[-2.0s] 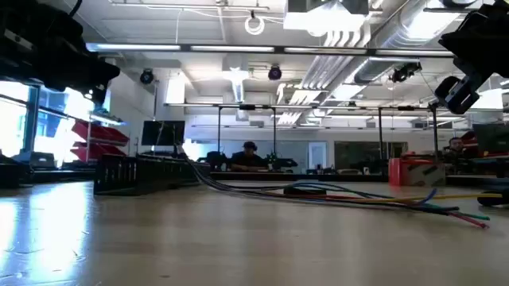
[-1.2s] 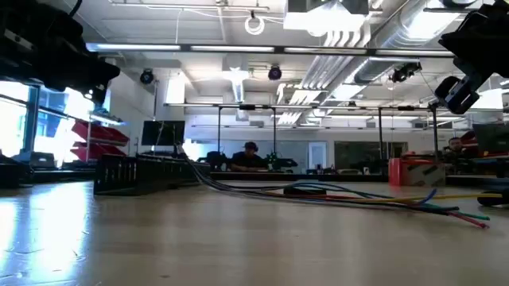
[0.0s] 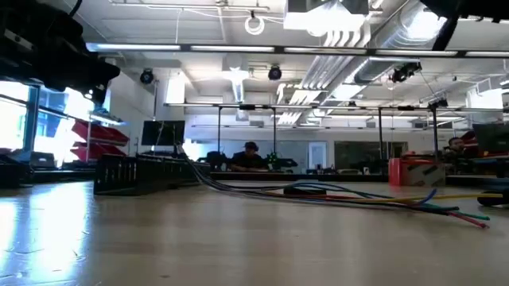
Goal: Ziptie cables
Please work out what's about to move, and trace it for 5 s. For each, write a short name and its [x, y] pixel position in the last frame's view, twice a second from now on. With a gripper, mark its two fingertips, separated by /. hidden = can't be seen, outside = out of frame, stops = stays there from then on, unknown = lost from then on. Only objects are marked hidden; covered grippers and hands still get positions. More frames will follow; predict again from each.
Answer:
multicolored cable bundle: [326, 196] [326, 196] [326, 196] [326, 196] [324, 196] [299, 183] [213, 126] [130, 90] [47, 54] [185, 207] [195, 212]
right gripper: outside [315, 33]/[317, 19] [243, 87]/[247, 81] [170, 141]/[178, 142] [173, 152]/[182, 153] [178, 147]/[183, 149] outside outside outside [156, 24]/[163, 25] [308, 131]/[317, 130]

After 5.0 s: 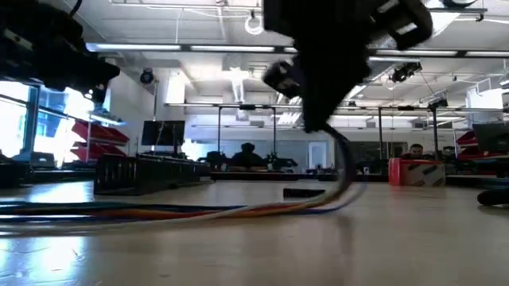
multicolored cable bundle: [195, 212] [208, 212] stops
black zip tie: [192, 184] [192, 184] [192, 184] [191, 184] [194, 185] [212, 186] [231, 179] [218, 146] [191, 131] [135, 175] [80, 219]
right gripper: [308, 131]/[317, 130] [395, 179]/[429, 184] [294, 158]/[318, 163] [179, 171]/[188, 173] [164, 186]/[173, 189] [172, 187]/[179, 189] [176, 175]/[182, 177] [167, 112]/[173, 115] [154, 45]/[160, 51] outside outside

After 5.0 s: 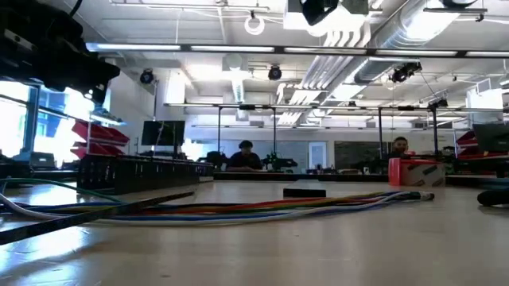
black zip tie: [80, 219] [80, 219] [80, 219] [80, 219] [80, 219] [92, 215] [105, 210] hidden hidden [372, 214] [382, 214]
right gripper: outside outside [48, 79]/[64, 87] outside [0, 258]/[24, 267] [0, 251]/[18, 257] [0, 244]/[12, 248] outside outside outside outside

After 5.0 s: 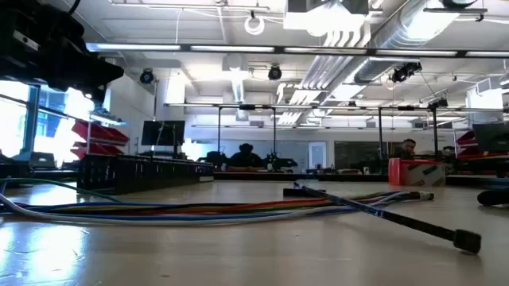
black zip tie: [382, 214] [382, 214] [365, 209] [355, 186] [410, 102] [435, 87] [445, 86] [383, 75] [375, 87] [358, 130] [342, 187]
right gripper: outside [385, 180]/[490, 218] [372, 198]/[437, 224] [352, 187]/[364, 196] [340, 4]/[348, 6] outside outside outside [363, 4]/[367, 8] [362, 54]/[365, 59] [359, 124]/[362, 130]

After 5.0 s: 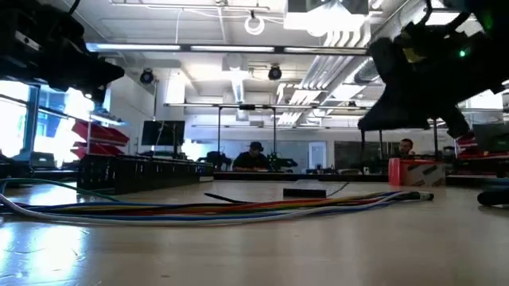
multicolored cable bundle: [208, 212] [215, 213] [221, 214] stops
black zip tie: [342, 187] [317, 181] [330, 193] [305, 198] [291, 199] [292, 199] [290, 156] [366, 88] [391, 84] [394, 61] [394, 49]
left gripper: [122, 71]/[121, 75] [122, 71]/[121, 75] [122, 71]/[121, 75] [122, 71]/[121, 75] [122, 71]/[121, 75] [122, 71]/[121, 75] [122, 71]/[121, 75] [122, 71]/[121, 75] [122, 71]/[121, 75] [127, 14]/[125, 18] [143, 0]/[141, 4]
right gripper: [359, 124]/[362, 130] [400, 187]/[408, 190] [410, 156]/[438, 160] [378, 166]/[401, 170] [356, 182]/[373, 186] [357, 189]/[365, 191] [383, 149]/[387, 149] [471, 71]/[479, 71] outside outside outside

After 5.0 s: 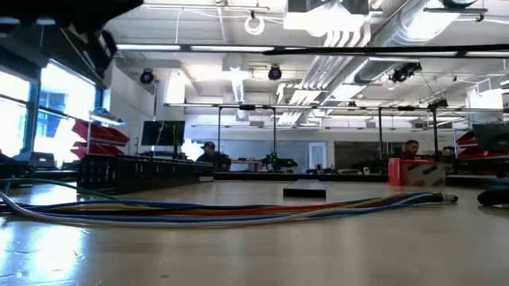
multicolored cable bundle: [221, 214] [221, 214] [221, 214] [221, 214] [220, 214] [213, 214] [219, 202] [239, 159] [233, 152] [231, 176] [228, 199]
black zip tie: [394, 49] [402, 38] [404, 23] [401, 15] [400, 11] [402, 14] [415, 47] [429, 119] [436, 196] [453, 204] [470, 211]
left gripper: [143, 0]/[141, 4] outside outside [67, 143]/[119, 156] [50, 215]/[101, 208] [52, 220]/[82, 214] [88, 206]/[99, 203] [177, 140]/[186, 137] [196, 126]/[207, 119] [181, 166]/[196, 153] [165, 206]/[186, 188]

